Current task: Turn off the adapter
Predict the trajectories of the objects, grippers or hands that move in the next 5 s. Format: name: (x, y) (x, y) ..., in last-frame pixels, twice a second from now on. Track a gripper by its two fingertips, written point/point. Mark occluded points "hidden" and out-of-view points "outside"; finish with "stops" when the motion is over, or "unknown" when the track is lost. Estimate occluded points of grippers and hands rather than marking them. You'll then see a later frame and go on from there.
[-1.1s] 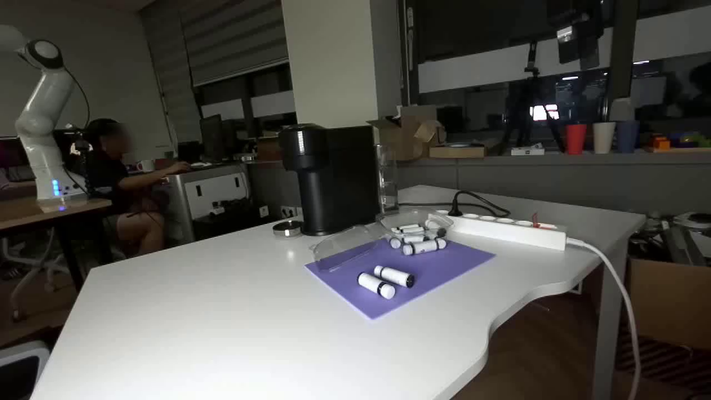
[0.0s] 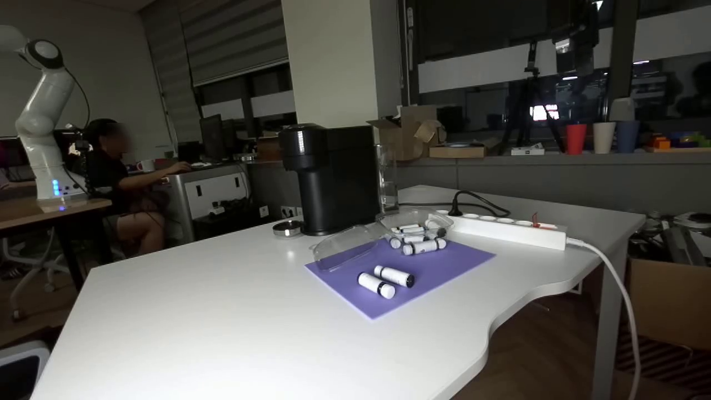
gripper: (582, 74)/(567, 71) (565, 125)/(556, 128) (548, 164)/(548, 164) (552, 169)/(552, 169) (557, 176)/(557, 176) (562, 196)/(562, 196) (550, 211)/(550, 211) (548, 218)/(548, 218) (548, 223)/(548, 223) stops

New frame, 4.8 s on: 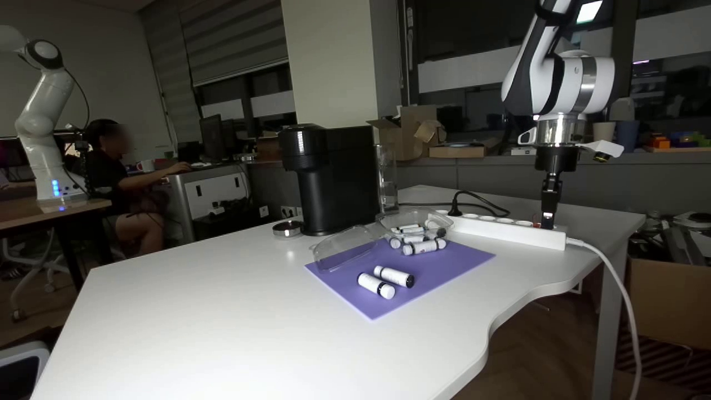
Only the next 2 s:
gripper: (548, 228)/(548, 228) (547, 227)/(547, 227) (547, 221)/(546, 221) (557, 155)/(555, 157) (571, 136)/(554, 139)

